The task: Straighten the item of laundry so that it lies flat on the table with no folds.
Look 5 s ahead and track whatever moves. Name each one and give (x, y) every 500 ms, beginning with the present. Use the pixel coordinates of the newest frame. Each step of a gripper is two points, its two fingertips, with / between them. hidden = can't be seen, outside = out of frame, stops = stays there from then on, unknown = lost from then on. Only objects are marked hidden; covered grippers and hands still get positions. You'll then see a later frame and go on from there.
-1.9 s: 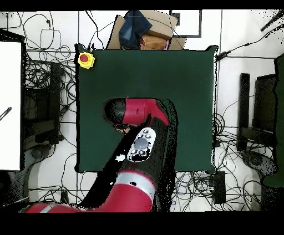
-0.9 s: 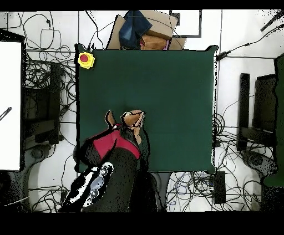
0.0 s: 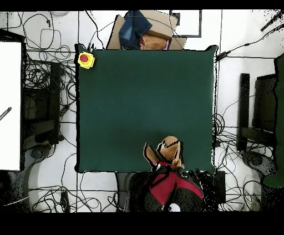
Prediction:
tan towel: (166, 153) (169, 153) (169, 148) (166, 142) (158, 135) (153, 131) (153, 130) (152, 131) (152, 133) (157, 139) (161, 144)
gripper: (175, 159)/(175, 159) (176, 156)/(176, 156) (170, 140)/(170, 140) (168, 133)/(168, 133) (157, 125)/(157, 125) (154, 121)/(154, 121) (152, 122)/(152, 122) (147, 122)/(147, 122) (149, 125)/(149, 125) (166, 143)/(166, 143) (167, 143)/(167, 143)

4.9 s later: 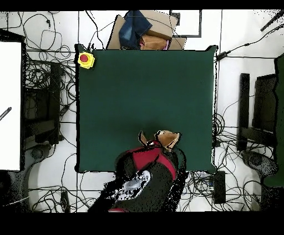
tan towel: (162, 145) (157, 143) (158, 158) (161, 158) (164, 148) (169, 141) (167, 134) (163, 131) (159, 128) (156, 126) (156, 125)
gripper: (168, 146)/(168, 146) (162, 141)/(162, 141) (160, 158)/(160, 158) (163, 153)/(163, 153) (167, 146)/(167, 146) (172, 137)/(172, 137) (168, 125)/(168, 125) (159, 119)/(159, 119) (152, 112)/(152, 112) stops

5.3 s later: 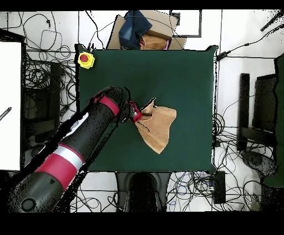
tan towel: (156, 126) (157, 127) (158, 128) (158, 129) (158, 129) (156, 127) (150, 122) (148, 120) stops
gripper: (149, 112)/(149, 112) (148, 116)/(148, 116) (154, 117)/(154, 117) (155, 116)/(158, 121) (155, 117)/(158, 121) (150, 113)/(153, 119) (141, 106)/(144, 113) (130, 97)/(134, 106) (165, 97)/(171, 104) (166, 109)/(173, 114) (163, 112)/(170, 116)

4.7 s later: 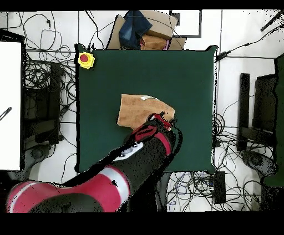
gripper: (166, 112)/(173, 117) (159, 111)/(166, 114) (152, 111)/(159, 115) (156, 119)/(163, 122) (168, 125)/(176, 127) (171, 119)/(178, 121) (168, 105)/(175, 109) (169, 102)/(176, 105) (171, 102)/(178, 105) (164, 98)/(171, 101) (166, 110)/(172, 112)

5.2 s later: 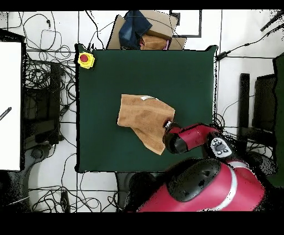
tan towel: (147, 120) (147, 120) (147, 120) (148, 120) (150, 117) (150, 117) (150, 117) (153, 115) (162, 110) stops
gripper: (169, 118)/(176, 122) (169, 126)/(175, 129) (155, 116)/(163, 117) (158, 111)/(165, 112) (168, 110)/(174, 112) (167, 110)/(174, 112) (165, 108)/(172, 109) (175, 103)/(182, 106) (189, 96)/(194, 101) (189, 96)/(194, 100) (183, 97)/(189, 101)

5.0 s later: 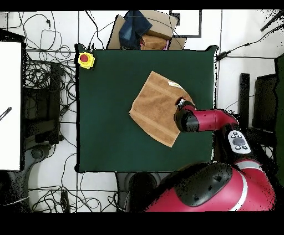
gripper: (183, 97)/(189, 101) (177, 99)/(183, 103) (159, 100)/(166, 103) (137, 101)/(145, 103) (143, 112)/(150, 113) (163, 122)/(169, 124) (162, 112)/(168, 116) (159, 103)/(165, 107) (162, 99)/(168, 103) (157, 99)/(163, 103) (151, 101)/(157, 105)

